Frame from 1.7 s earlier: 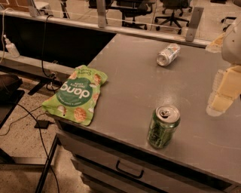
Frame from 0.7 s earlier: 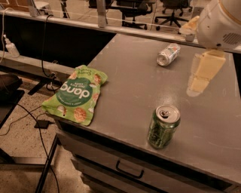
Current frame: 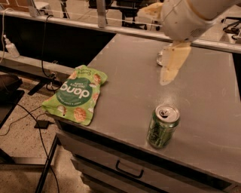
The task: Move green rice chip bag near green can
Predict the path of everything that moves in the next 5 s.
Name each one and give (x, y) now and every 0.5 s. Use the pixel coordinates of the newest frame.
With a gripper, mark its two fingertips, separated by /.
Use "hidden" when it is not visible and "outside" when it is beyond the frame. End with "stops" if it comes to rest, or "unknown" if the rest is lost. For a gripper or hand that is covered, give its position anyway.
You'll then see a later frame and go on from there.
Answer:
robot gripper: (139, 13)/(163, 84) (115, 8)/(146, 78) (92, 4)/(130, 73) (64, 1)/(111, 70) (26, 3)/(88, 70) (7, 12)/(77, 74) (24, 36)/(89, 84) (40, 56)/(100, 91) (47, 64)/(104, 93) (51, 71)/(106, 95) (55, 77)/(105, 97)

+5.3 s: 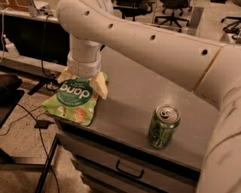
green rice chip bag: (76, 96) (76, 95) (76, 95) (84, 84) (93, 73) (101, 68) (110, 76) (116, 88) (120, 97) (122, 104) (126, 110)
robot gripper: (58, 81)/(105, 98) (63, 86)/(99, 98) (69, 90)/(94, 97) (78, 78)/(100, 86) (87, 66)/(107, 75) (96, 60)/(115, 70) (106, 66)/(125, 77) (111, 78)/(130, 90) (114, 87)/(134, 100) (117, 94)/(136, 107) (120, 100)/(139, 113)

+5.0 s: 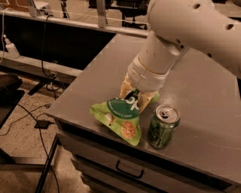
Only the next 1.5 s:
robot gripper: (120, 100)/(139, 113) (114, 92)/(150, 114) (108, 70)/(161, 107) (116, 58)/(168, 97)

